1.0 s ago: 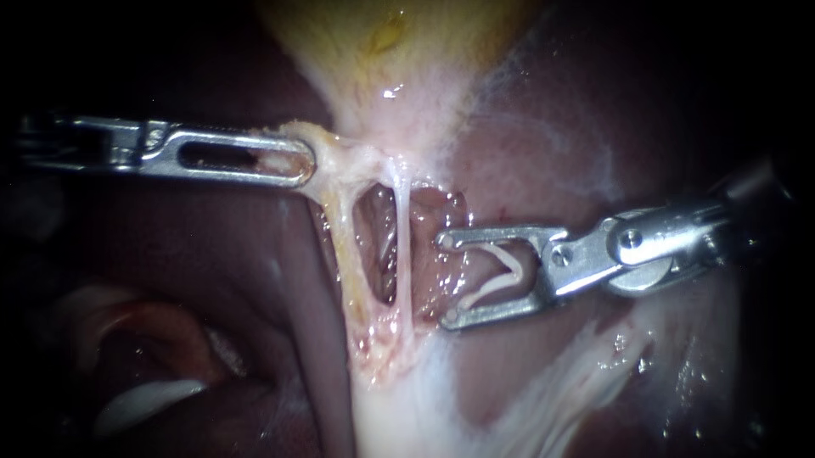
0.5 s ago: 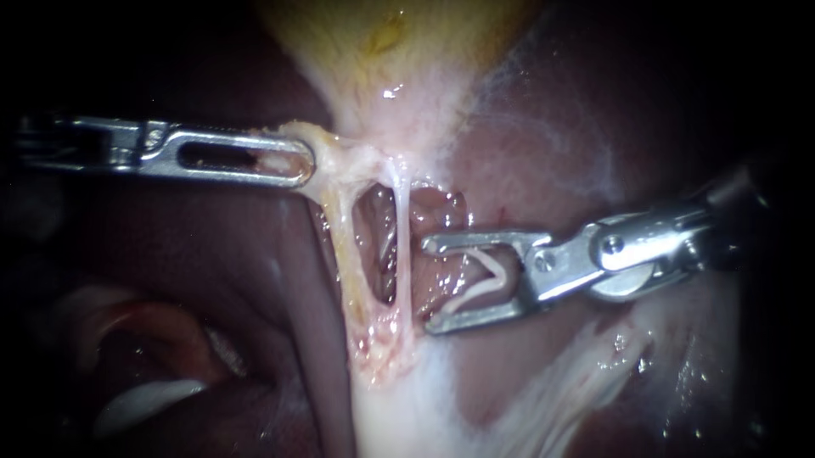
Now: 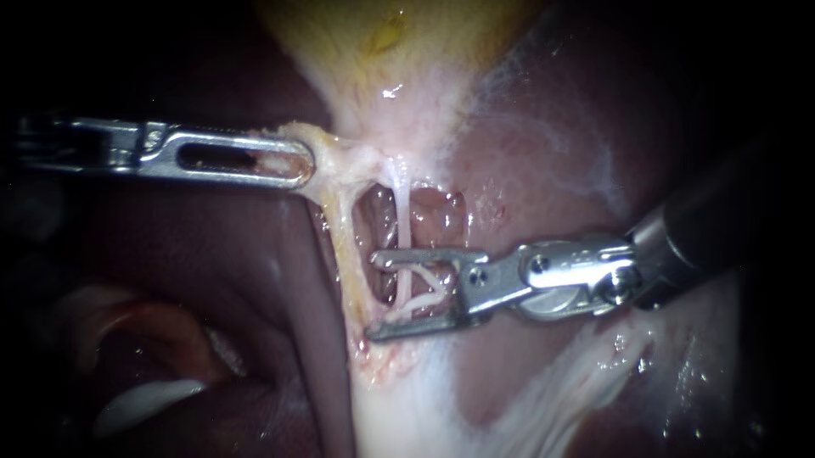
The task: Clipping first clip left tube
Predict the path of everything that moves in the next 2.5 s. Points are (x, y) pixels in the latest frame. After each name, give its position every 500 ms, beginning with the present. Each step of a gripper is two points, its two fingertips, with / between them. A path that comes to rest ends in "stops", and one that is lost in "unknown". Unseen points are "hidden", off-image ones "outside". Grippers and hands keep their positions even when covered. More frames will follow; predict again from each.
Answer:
white surgical clip: (413, 291) (374, 303) (358, 319) (348, 324) stops
right gripper: (372, 258)/(367, 333) (344, 271)/(331, 345) (312, 299)/(316, 366) (301, 300)/(306, 366) (295, 316)/(298, 333) (301, 319)/(303, 337)

